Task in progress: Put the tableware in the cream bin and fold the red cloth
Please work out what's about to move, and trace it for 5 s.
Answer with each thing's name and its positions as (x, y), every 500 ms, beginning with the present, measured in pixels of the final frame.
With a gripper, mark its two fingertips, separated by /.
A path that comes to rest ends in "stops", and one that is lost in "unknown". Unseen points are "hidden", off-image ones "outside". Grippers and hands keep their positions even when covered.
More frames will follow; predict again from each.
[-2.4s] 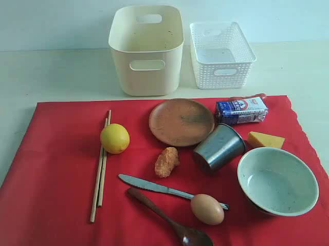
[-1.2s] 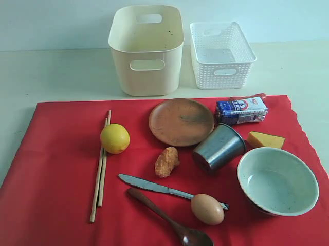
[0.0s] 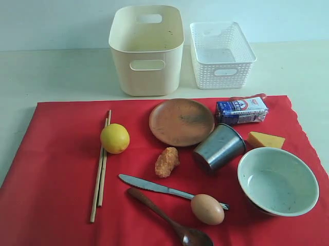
yellow cheese wedge: (266, 141) (266, 141) (266, 141) (268, 141) (266, 112) (258, 42) (233, 20) (220, 42) (215, 65) stops
robot's right gripper: outside (268, 129)/(290, 129) (251, 142)/(284, 136) (253, 146)/(276, 142) (256, 123)/(281, 118) (254, 44)/(282, 40) (228, 20)/(251, 17) (214, 46)/(234, 43) (209, 49)/(237, 45) (233, 15)/(268, 9) (180, 83)/(209, 70)

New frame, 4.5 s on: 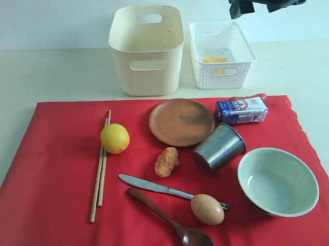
yellow lemon: (115, 138) (115, 138) (115, 138) (115, 138) (115, 138) (117, 137) (118, 111) (130, 70) (209, 29) (220, 48) (217, 61)
robot's right gripper: (233, 15)/(268, 9) (180, 83)/(209, 70) (120, 140)/(146, 116) (102, 141)/(129, 120) (102, 145)/(130, 126) (105, 146)/(129, 130) (103, 139)/(126, 124) (114, 75)/(140, 63) (192, 30)/(218, 26) (210, 47)/(233, 44) (208, 45)/(236, 42)

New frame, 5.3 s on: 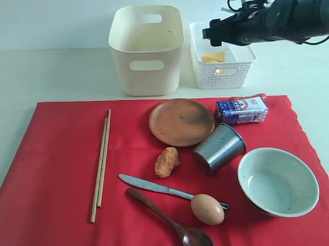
brown egg: (207, 209) (207, 209) (207, 209) (207, 209) (207, 209) (207, 209) (207, 209) (199, 195) (206, 142) (213, 89) (220, 47)
robot's right gripper: (208, 36)/(239, 32) (214, 24)/(249, 18) (217, 92)/(248, 84) (204, 134)/(231, 125) (173, 201)/(199, 173) (188, 227)/(213, 192) (194, 221)/(209, 200) (183, 205)/(200, 185) (155, 120)/(175, 106) (194, 58)/(213, 52) (210, 46)/(228, 42)

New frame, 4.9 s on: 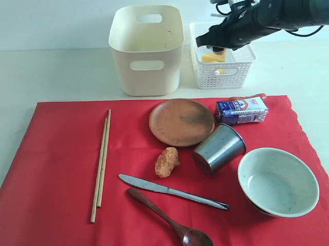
brown egg: (218, 47) (224, 49) (226, 61) hidden hidden hidden hidden hidden hidden hidden (227, 65)
fried chicken nugget: (167, 162) (167, 162) (167, 162) (167, 162) (167, 162) (167, 162) (167, 162) (167, 162) (167, 172) (176, 133) (200, 84)
steel cup: (220, 148) (220, 148) (220, 148) (220, 148) (220, 148) (220, 148) (220, 148) (220, 148) (225, 153) stops
robot's right gripper: (207, 46)/(225, 42) (214, 47)/(231, 45) (207, 50)/(237, 46) (217, 23)/(241, 21) (203, 37)/(205, 36) (163, 118)/(165, 116) (138, 156)/(164, 141) (143, 169)/(173, 153) (150, 172)/(169, 161) (136, 135)/(157, 126) (167, 89)/(187, 82)

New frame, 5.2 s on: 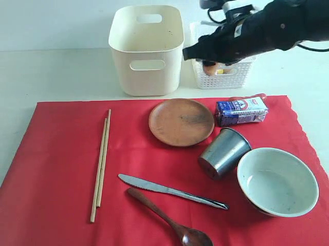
fried chicken nugget: (210, 65) (223, 45) (227, 59) (228, 71) (228, 71) (228, 71) hidden hidden hidden hidden (228, 71)
blue and white milk carton: (242, 111) (242, 111) (242, 111) (242, 111) (242, 111) (242, 111) (242, 111) (242, 111) (242, 112) (242, 89) (241, 52)
red sausage: (247, 99) (247, 99) (247, 99) (247, 99) (247, 99) (247, 99) (247, 99) (247, 99) (248, 100) (249, 108) (248, 117)
robot's right gripper: (194, 58)/(214, 54) (217, 29)/(235, 28) (212, 46)/(236, 44) (218, 42)/(248, 40) (250, 24)/(266, 22) (239, 72)/(259, 65) (215, 103)/(247, 84) (238, 114)/(258, 84) (234, 130)/(244, 101) (236, 105)/(245, 84) (236, 61)/(252, 39)

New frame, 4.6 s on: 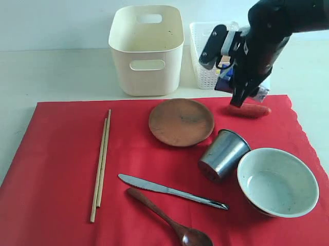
yellow cheese wedge: hidden (219, 56) (219, 56) (219, 56) (223, 55) (226, 54) stops
blue and white milk carton: (243, 84) (241, 44) (215, 25) (212, 25) (208, 42) (206, 50) stops
red sausage: (249, 110) (248, 119) (249, 117) (249, 117) (249, 117) (249, 117) (249, 117) (249, 117) (249, 117) (247, 107) (233, 38)
robot's right gripper: (237, 94)/(247, 73) (233, 56)/(250, 34) (208, 31)/(230, 21) (203, 29)/(224, 26) (195, 26)/(224, 27) outside (248, 45)/(288, 33) (240, 89)/(272, 73) (233, 125)/(260, 108) (237, 117)/(249, 110) (225, 40)/(240, 33)

